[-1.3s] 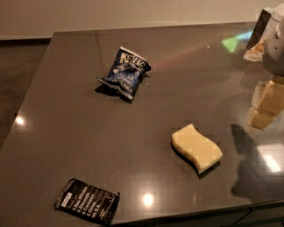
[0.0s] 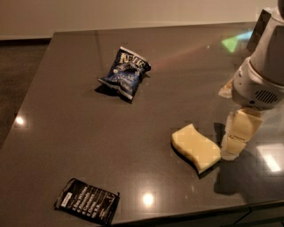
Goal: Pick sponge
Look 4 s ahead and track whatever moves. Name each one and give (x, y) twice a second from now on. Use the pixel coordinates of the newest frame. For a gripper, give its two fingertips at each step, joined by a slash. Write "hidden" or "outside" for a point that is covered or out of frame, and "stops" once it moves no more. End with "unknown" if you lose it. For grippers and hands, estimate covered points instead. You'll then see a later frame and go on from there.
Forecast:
yellow sponge: (197, 149) (197, 149) (197, 149) (197, 148) (198, 145) (199, 141) (200, 124) (201, 100) (200, 75)
robot gripper: (227, 158)/(220, 94) (218, 173)/(210, 104) (212, 184)/(204, 112) (209, 186)/(202, 119) (208, 174)/(202, 123) (207, 161)/(203, 128) (209, 141)/(204, 114) (213, 117)/(206, 90) (213, 92)/(206, 65)

